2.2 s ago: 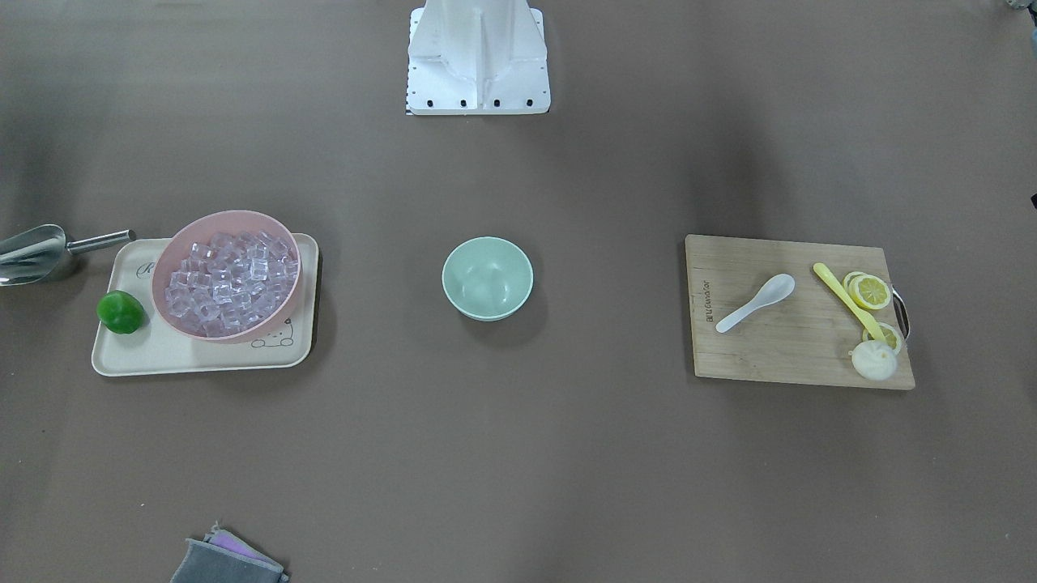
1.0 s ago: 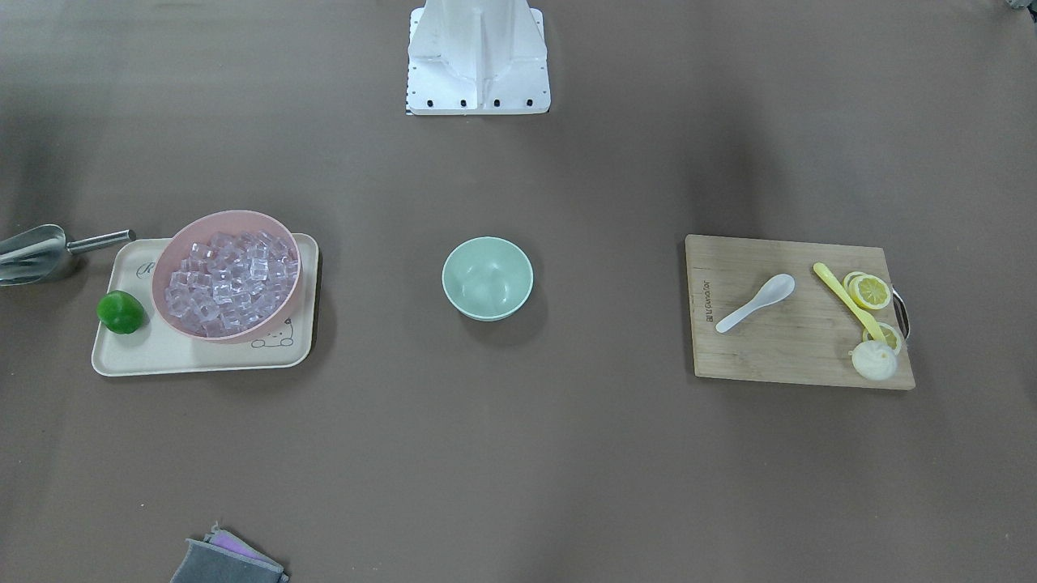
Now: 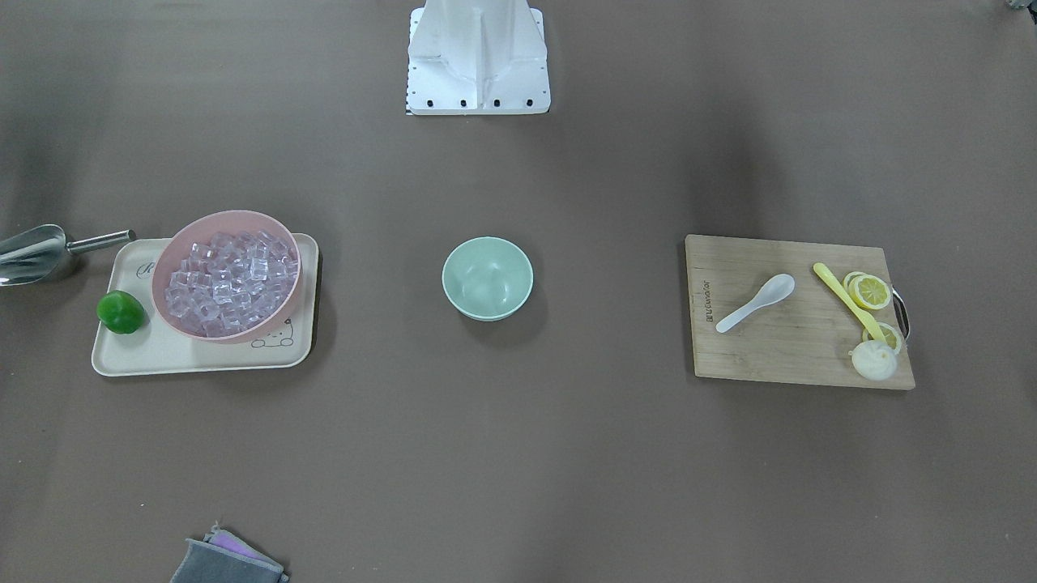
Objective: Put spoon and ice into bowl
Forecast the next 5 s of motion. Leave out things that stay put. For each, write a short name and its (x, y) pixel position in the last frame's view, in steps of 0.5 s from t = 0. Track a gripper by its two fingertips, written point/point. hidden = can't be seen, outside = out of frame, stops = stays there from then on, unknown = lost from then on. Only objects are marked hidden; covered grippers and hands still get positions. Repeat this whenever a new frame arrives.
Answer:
clear ice cube: (259, 269) (259, 269) (259, 269) (259, 269) (259, 269) (259, 269) (259, 269) (261, 267) (264, 263) (287, 260) (384, 262)
robot's left gripper: outside outside outside/(1005, 227) (968, 264)/(910, 254) (909, 288)/(851, 279) (897, 299)/(838, 291) (897, 299)/(839, 292) (897, 299)/(839, 291) (896, 299)/(838, 292) (871, 310)/(812, 301) (803, 311)/(750, 295)
robot's right gripper: outside outside outside (174, 239)/(112, 264) (261, 251)/(205, 269) (281, 255)/(233, 270) (282, 258)/(243, 270) (275, 262)/(249, 271) (267, 265)/(250, 270) (300, 251)/(283, 257) (413, 244)/(397, 249)

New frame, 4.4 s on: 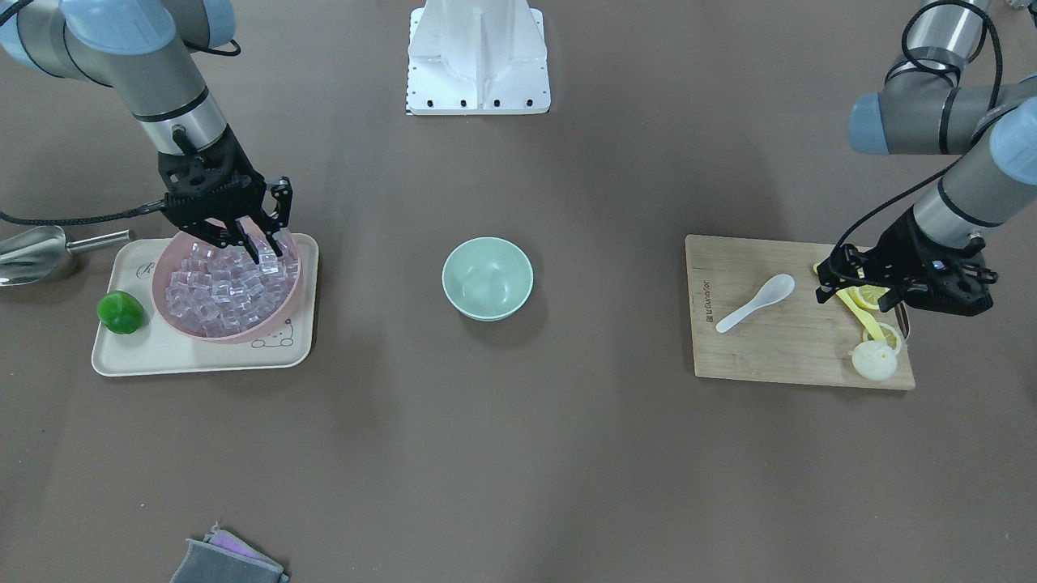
white ceramic spoon: (758, 301) (758, 301) (758, 301) (758, 301) (758, 301) (758, 301) (756, 301) (751, 301) (714, 299) (612, 292) (542, 290)
clear ice cube: (267, 259) (364, 262) (455, 264) (468, 271) (481, 278) stops
robot's left gripper: (879, 307)/(821, 299) (816, 311)/(762, 296) (778, 312)/(727, 290) (758, 311)/(709, 287) (746, 310)/(706, 282) (770, 329)/(729, 299) (769, 326)/(735, 301) (750, 314)/(741, 307) (730, 309)/(722, 303) (629, 304)/(620, 299) (518, 288)/(508, 284)
robot's right gripper: (282, 254)/(265, 260) (392, 242)/(376, 247) (468, 263)/(452, 266) (497, 265)/(477, 270) (509, 257)/(455, 270) (475, 244)/(417, 259) (463, 241)/(405, 256) (459, 244)/(400, 259) (431, 247)/(369, 264) (276, 267)/(208, 289) (155, 275)/(83, 300)

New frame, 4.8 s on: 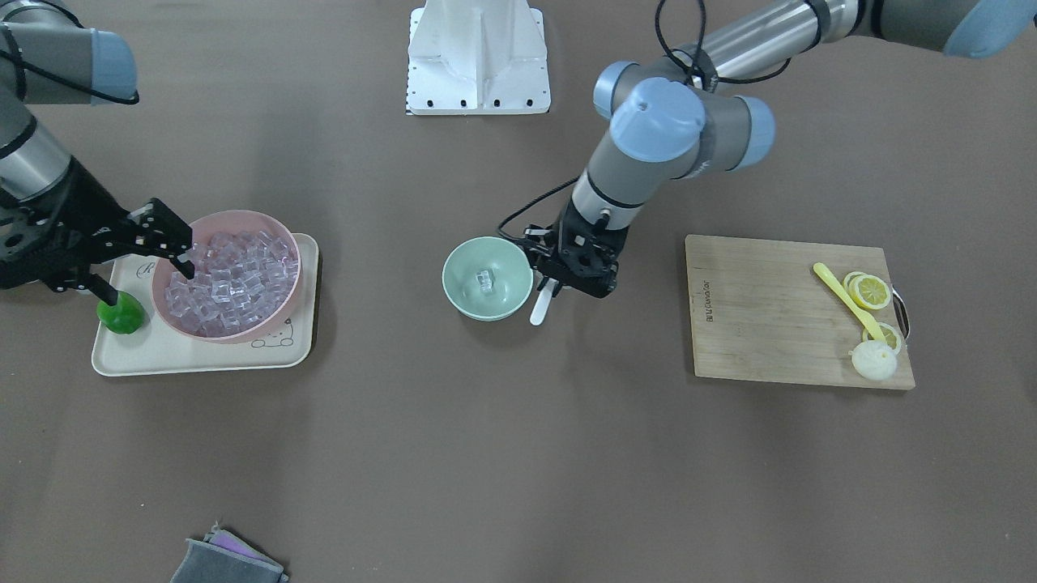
white ceramic spoon: (549, 288) (529, 292) (509, 297) (494, 300) stops
robot's left gripper: (552, 293)/(542, 289) (496, 292)/(486, 288) (531, 306)/(484, 292) (717, 334)/(656, 317) (921, 315)/(853, 300) outside/(1017, 231) outside outside outside outside outside
robot's right gripper: (191, 276)/(119, 300) (129, 274)/(58, 298) (117, 270)/(45, 294) (71, 274)/outside outside outside outside outside outside outside outside

